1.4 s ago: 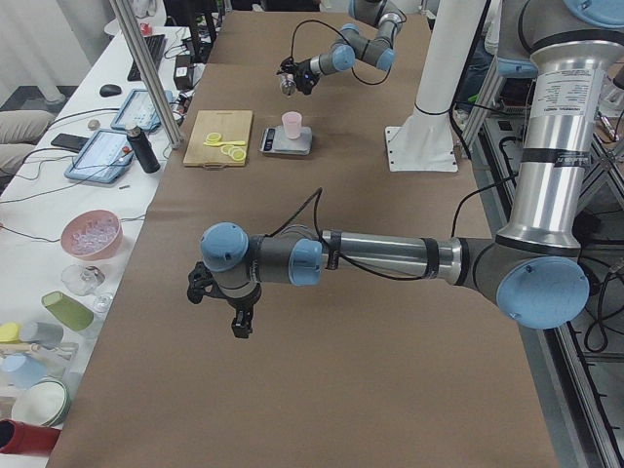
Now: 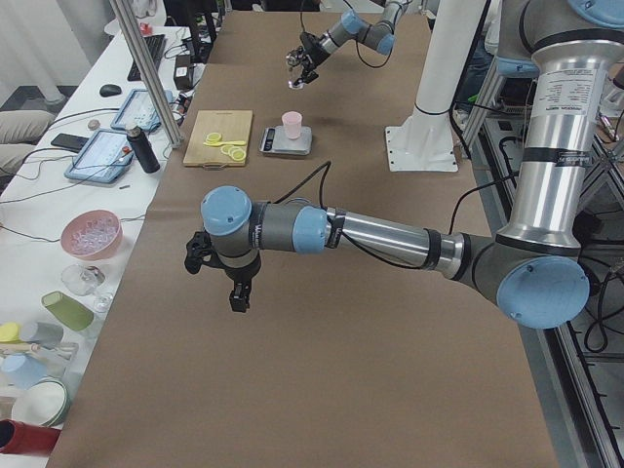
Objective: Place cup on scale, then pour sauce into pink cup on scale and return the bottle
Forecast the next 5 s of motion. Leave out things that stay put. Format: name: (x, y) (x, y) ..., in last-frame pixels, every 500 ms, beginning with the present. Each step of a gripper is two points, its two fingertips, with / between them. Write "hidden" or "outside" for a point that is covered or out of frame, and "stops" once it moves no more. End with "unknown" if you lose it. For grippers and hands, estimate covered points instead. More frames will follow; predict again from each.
clear glass sauce bottle: (293, 70) (293, 76) (293, 81) (293, 83) (295, 85) (297, 87) stops
robot's right gripper: (293, 81)/(288, 69) (292, 81)/(287, 70) (290, 91)/(285, 82) (291, 94)/(286, 86) (294, 96)/(289, 88) (295, 97)/(290, 89) (295, 99)/(290, 91) (295, 99)/(290, 90) (297, 98)/(290, 87) (298, 97)/(292, 86) (302, 99)/(295, 88)

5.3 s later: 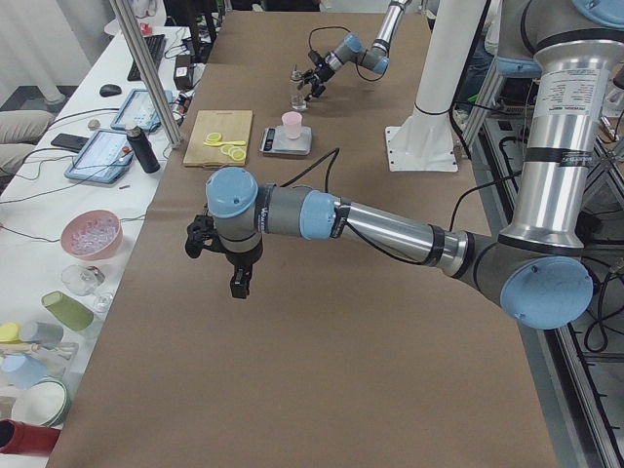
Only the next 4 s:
robot's left gripper: (245, 293)/(253, 258) (245, 293)/(253, 258) (245, 293)/(253, 259) (247, 295)/(255, 261) (248, 296)/(256, 262) (247, 296)/(257, 262) (247, 320)/(257, 285) (251, 352)/(259, 315) (259, 371)/(265, 333)
robot's right gripper: (304, 98)/(298, 88) (309, 93)/(302, 82) (315, 80)/(309, 69) (307, 67)/(302, 55) (287, 53)/(284, 43) (275, 38)/(274, 29) (276, 18)/(278, 11) (280, 8)/(282, 0) (292, 6)/outside

